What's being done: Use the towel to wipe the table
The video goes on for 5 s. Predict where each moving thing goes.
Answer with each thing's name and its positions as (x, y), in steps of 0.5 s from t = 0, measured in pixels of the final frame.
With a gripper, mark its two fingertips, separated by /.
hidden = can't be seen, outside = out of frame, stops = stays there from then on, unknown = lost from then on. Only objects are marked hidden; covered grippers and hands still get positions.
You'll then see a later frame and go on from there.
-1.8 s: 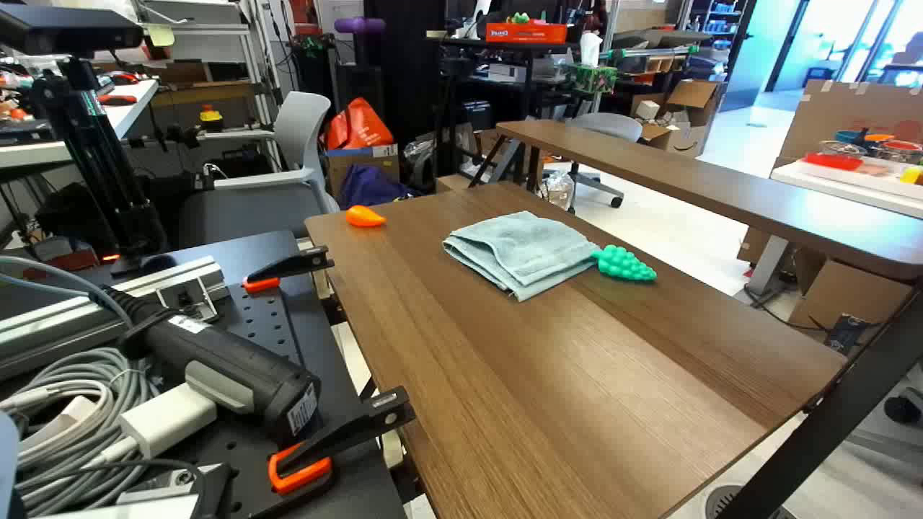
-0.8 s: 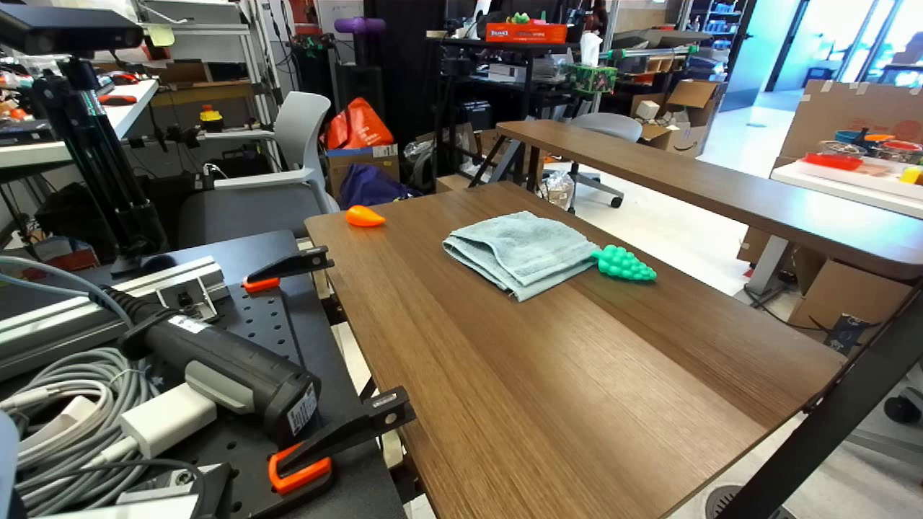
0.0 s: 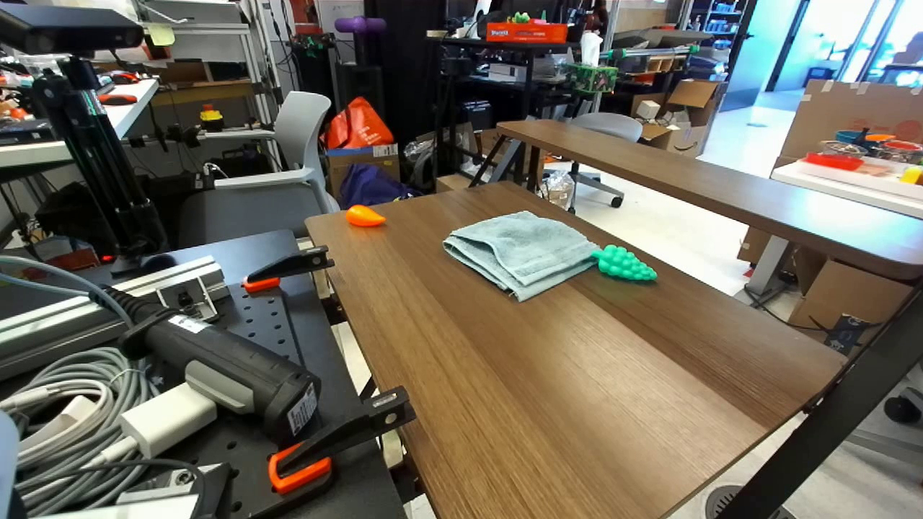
light blue folded towel: (522, 252) (522, 252) (522, 252) (522, 252) (522, 252) (522, 252) (522, 252) (522, 252) (524, 251) (516, 235) (495, 211)
gripper: outside (489, 57)/(500, 39) (517, 80)/(531, 61) (510, 128)/(526, 111) (516, 217)/(538, 199) (530, 248)/(553, 226) (516, 265)/(534, 236) (511, 255)/(528, 224) (512, 271)/(530, 242) (507, 264)/(524, 239) (479, 228)/(495, 205)

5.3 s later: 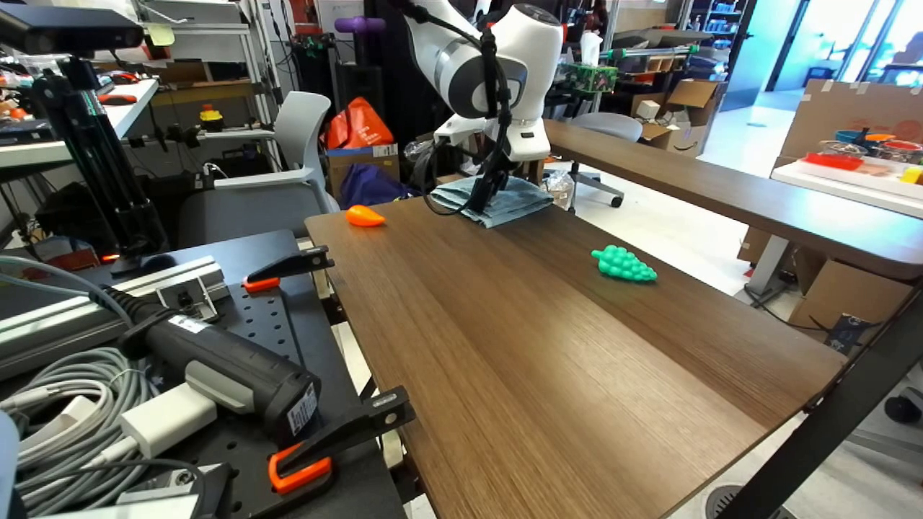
light blue folded towel: (492, 199) (495, 212) (458, 251) (411, 290) (432, 320) (484, 343) (501, 340) (506, 323) (536, 322) (571, 328) (628, 342)
gripper: (481, 218)/(499, 194) (486, 234)/(497, 209) (504, 274)/(502, 242) (434, 314)/(419, 280) (431, 327)/(417, 296) (522, 353)/(511, 319) (521, 355)/(514, 320) (509, 358)/(518, 318) (531, 357)/(537, 317) (562, 359)/(582, 326) (598, 374)/(636, 349)

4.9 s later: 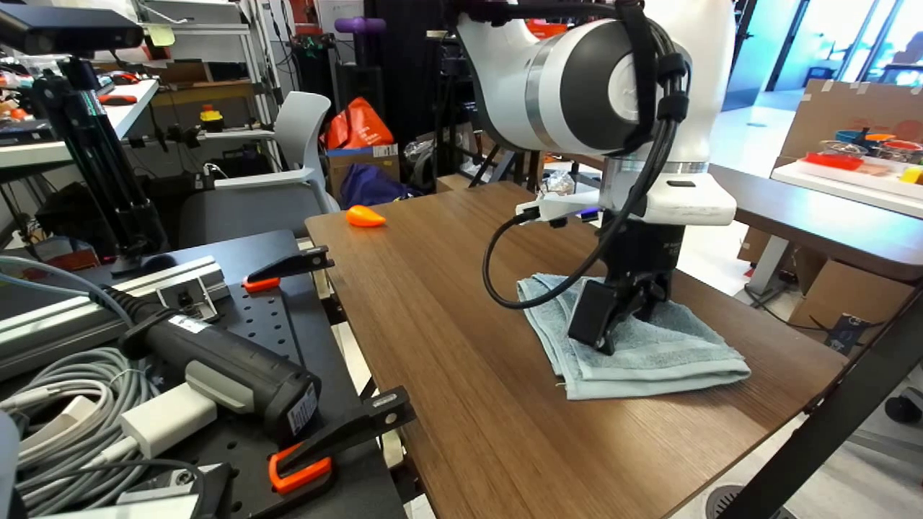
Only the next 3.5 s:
light blue folded towel: (629, 340) (622, 361) (580, 428) (525, 358) (470, 288) (455, 241) (483, 229) (486, 233)
gripper: (597, 373)/(633, 347) (596, 387)/(627, 358) (568, 459)/(586, 408) (547, 423)/(546, 375) (476, 320)/(480, 289) (452, 270)/(466, 241) (476, 255)/(493, 225) (481, 256)/(495, 224)

